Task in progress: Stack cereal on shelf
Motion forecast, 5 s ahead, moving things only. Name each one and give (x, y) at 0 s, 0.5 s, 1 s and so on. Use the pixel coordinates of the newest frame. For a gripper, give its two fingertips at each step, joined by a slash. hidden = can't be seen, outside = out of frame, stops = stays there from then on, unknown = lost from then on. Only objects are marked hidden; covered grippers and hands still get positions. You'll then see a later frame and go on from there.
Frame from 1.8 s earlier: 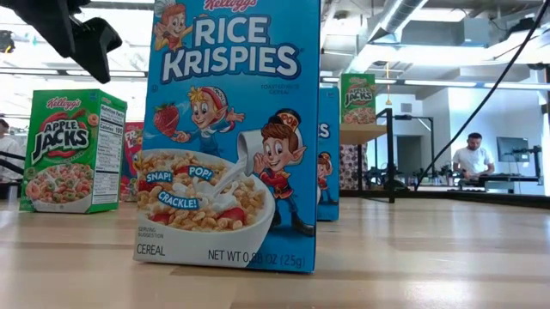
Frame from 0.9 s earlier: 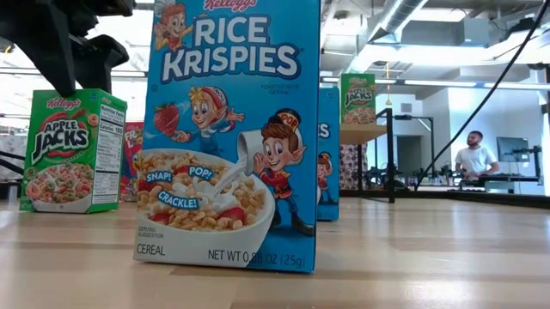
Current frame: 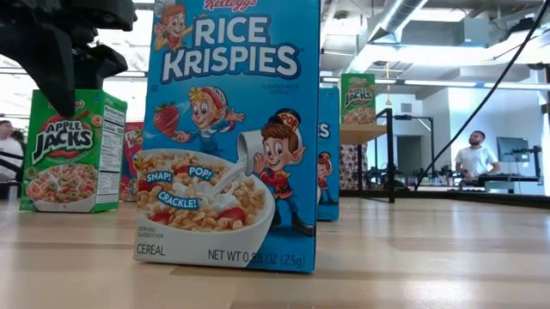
green Apple Jacks cereal box: (74, 151) (76, 140) (87, 117) (117, 63) (127, 38) hidden hidden hidden hidden hidden hidden
robot's left gripper: (104, 106)/(80, 99) (101, 102)/(77, 92) (118, 78)/(94, 63) (142, 28)/(121, 8) outside outside outside outside outside outside outside

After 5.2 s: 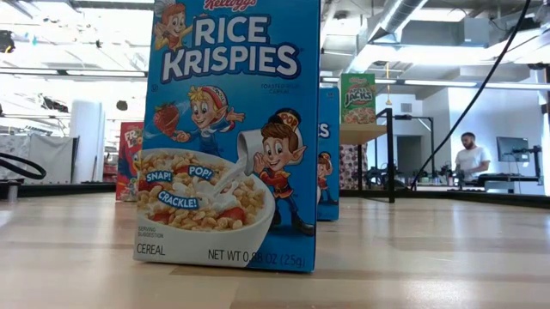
green Apple Jacks cereal box: hidden hidden hidden hidden hidden (339, 7) (345, 13) (358, 44) (360, 48) (360, 58) (358, 73)
robot's right gripper: outside outside outside outside outside outside outside/(342, 2) (352, 37)/(359, 40) (361, 38)/(368, 47) (369, 24)/(369, 36) (368, 44)/(366, 55)

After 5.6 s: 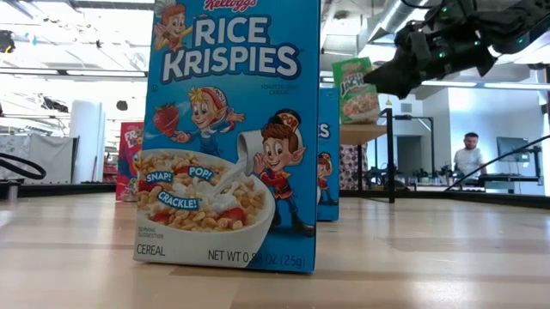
robot's right gripper: (362, 78)/(361, 87) (359, 85)/(360, 93) (362, 90)/(363, 98) (364, 93)/(365, 101) (366, 98)/(367, 106) (365, 101)/(368, 110) (372, 101)/(375, 109) (369, 104)/(373, 112) (371, 100)/(375, 107) (371, 103)/(376, 109) (374, 96)/(379, 103)

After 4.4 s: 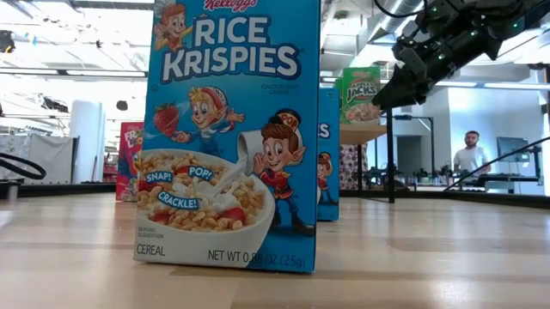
robot's left gripper: outside outside outside outside outside outside (275, 34)/(283, 27) (297, 66)/(306, 60) (311, 71)/(321, 64) (309, 87)/(320, 80) (315, 90)/(325, 81)
robot's right gripper: (371, 102)/(376, 108) (373, 99)/(377, 106) (375, 97)/(381, 105) (376, 101)/(382, 109) (385, 85)/(390, 99) (377, 30)/(378, 51) (376, 27)/(382, 42) (373, 54)/(383, 67) (376, 52)/(388, 64) (376, 53)/(388, 65) (367, 63)/(381, 73)

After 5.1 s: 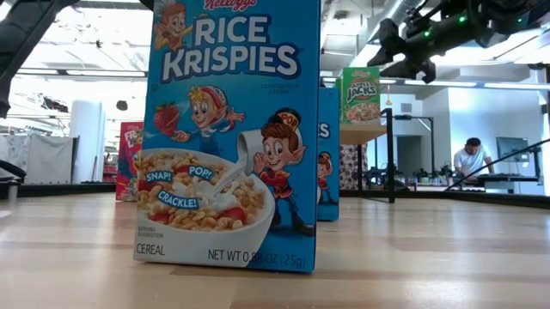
robot's left gripper: (316, 89)/(326, 80) (319, 89)/(329, 80) (321, 86)/(331, 77) (324, 85)/(333, 75) (317, 61)/(324, 51) (286, 31)/(291, 22) (279, 32)/(284, 25) stops
robot's right gripper: (366, 64)/(380, 74) (364, 70)/(377, 80) (365, 62)/(378, 73) (367, 68)/(379, 83) (367, 68)/(378, 85) (362, 72)/(373, 88) (359, 69)/(369, 87) (359, 69)/(369, 87) (361, 60)/(370, 78) (359, 64)/(368, 82) (361, 66)/(371, 84)

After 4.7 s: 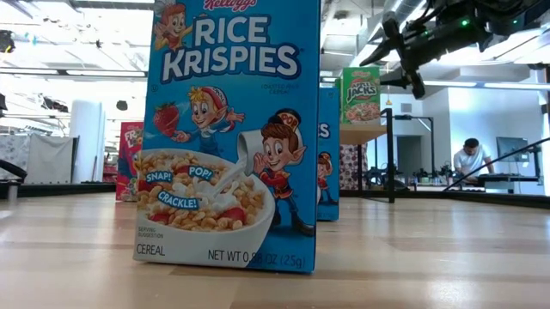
robot's left gripper: (278, 33)/(284, 27) (277, 33)/(284, 27) (281, 33)/(287, 26) (293, 49)/(300, 41) (306, 75)/(315, 68) (307, 77)/(315, 70) (301, 68)/(309, 59) (280, 30)/(286, 20) (263, 11)/(270, 2) stops
robot's right gripper: (359, 65)/(369, 83) (361, 65)/(371, 82) (360, 27)/(367, 46) (361, 37)/(369, 54) (357, 46)/(366, 63) (347, 37)/(355, 53) (342, 35)/(350, 47) (346, 53)/(350, 59) (354, 70)/(358, 74) (359, 75)/(364, 77) (350, 68)/(355, 71)

